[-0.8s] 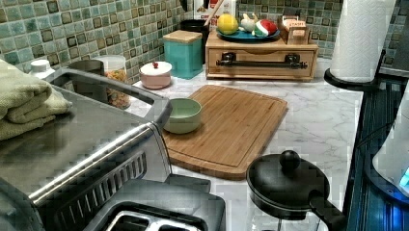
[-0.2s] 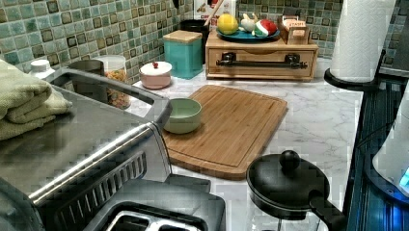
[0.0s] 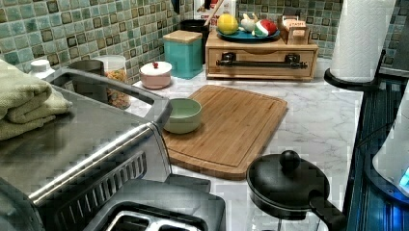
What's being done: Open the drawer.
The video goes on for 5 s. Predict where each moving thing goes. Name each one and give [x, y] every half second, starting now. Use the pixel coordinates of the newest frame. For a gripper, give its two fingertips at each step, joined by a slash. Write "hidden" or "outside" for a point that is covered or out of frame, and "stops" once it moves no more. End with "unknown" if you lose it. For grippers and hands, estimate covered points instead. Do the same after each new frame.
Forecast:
black robot gripper: [177, 13]/[206, 8] [209, 37]/[225, 27] [234, 53]/[241, 39] [245, 53]/[250, 38] [253, 59]/[255, 44] [256, 68]/[256, 53] [256, 73]/[256, 58] [259, 81]/[259, 66] [264, 86]/[260, 72] [262, 87]/[257, 75] [256, 96]/[256, 83]

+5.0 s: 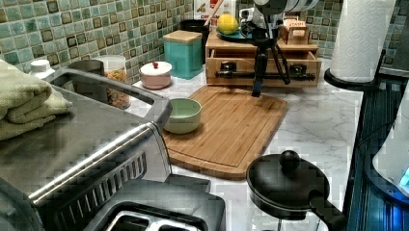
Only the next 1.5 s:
wooden drawer with black handle: [263, 66] [264, 70] [264, 73] [265, 77]
black robot gripper: [256, 96]/[256, 83] [254, 101]/[255, 87] [253, 105]/[254, 92] [252, 109]/[254, 95]

